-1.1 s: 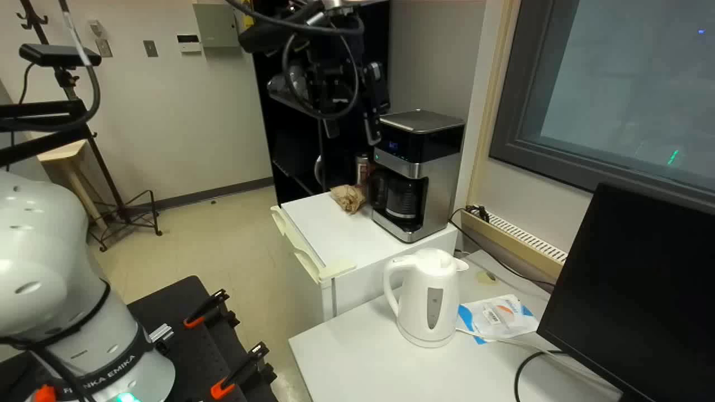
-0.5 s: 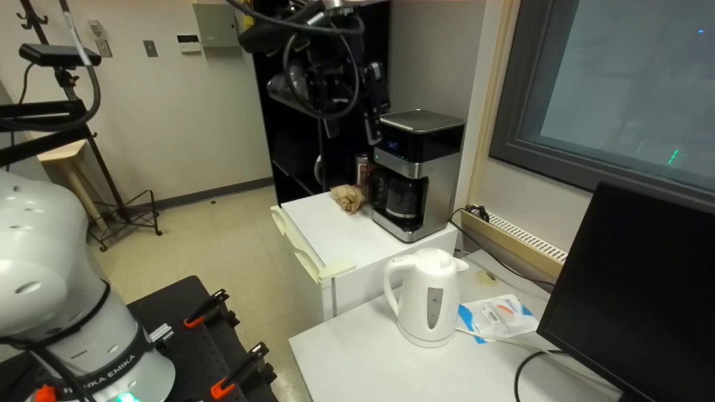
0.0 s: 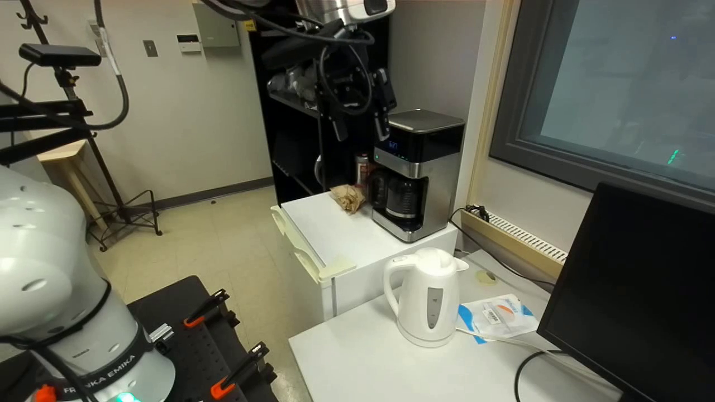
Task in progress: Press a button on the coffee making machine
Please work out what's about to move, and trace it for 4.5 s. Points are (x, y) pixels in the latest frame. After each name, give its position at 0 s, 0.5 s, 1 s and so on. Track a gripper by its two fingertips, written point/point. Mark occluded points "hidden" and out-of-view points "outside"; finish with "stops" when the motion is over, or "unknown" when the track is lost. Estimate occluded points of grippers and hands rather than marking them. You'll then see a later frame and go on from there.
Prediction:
gripper: (386, 138)/(348, 140) (383, 140)/(356, 150) (380, 152)/(374, 155) (385, 158)/(384, 159) (394, 161)/(394, 162) (401, 161)/(401, 161) (400, 162)/(400, 162) (399, 160)/(398, 161) (390, 160)/(390, 160) (377, 160)/(377, 160)

